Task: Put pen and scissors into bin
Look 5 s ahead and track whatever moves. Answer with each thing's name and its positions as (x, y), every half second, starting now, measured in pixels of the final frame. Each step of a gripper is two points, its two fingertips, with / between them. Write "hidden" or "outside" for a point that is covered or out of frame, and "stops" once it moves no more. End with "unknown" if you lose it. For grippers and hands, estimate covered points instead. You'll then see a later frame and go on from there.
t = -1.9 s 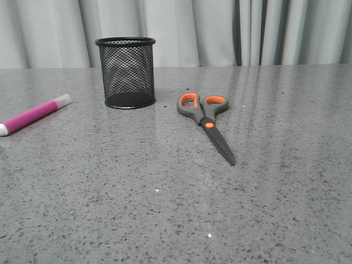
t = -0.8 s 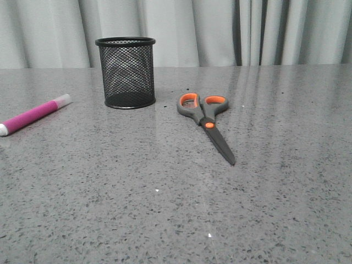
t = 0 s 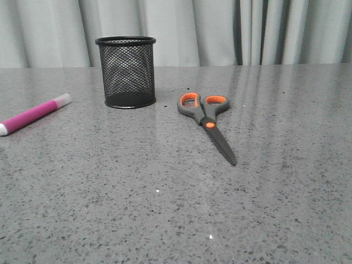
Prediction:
pink pen: (35, 114) (35, 114) (35, 114) (35, 114) (35, 114) (33, 74) (31, 33) (60, 1) (116, 24) (124, 40) (128, 64)
left gripper: outside outside outside outside (42, 93)/(13, 90) outside outside outside (137, 16)/(128, 14) (140, 19)/(129, 18) (149, 15)/(131, 13)

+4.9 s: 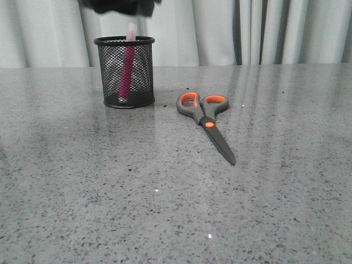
grey and orange scissors: (208, 122) (208, 122) (208, 122) (208, 122) (208, 122) (207, 120) (209, 81) (191, 13) (143, 2) (127, 14) (124, 30)
right gripper: outside outside outside outside (193, 108)/(236, 97) (189, 122)/(222, 114) (195, 83)/(214, 79) outside outside (116, 11)/(124, 10) (115, 14)/(126, 17)

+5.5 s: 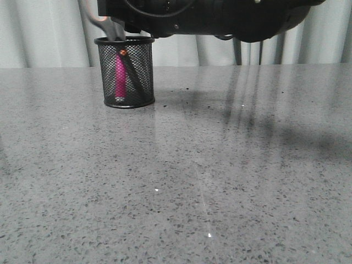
grey and orange scissors: (118, 44) (109, 45) stops

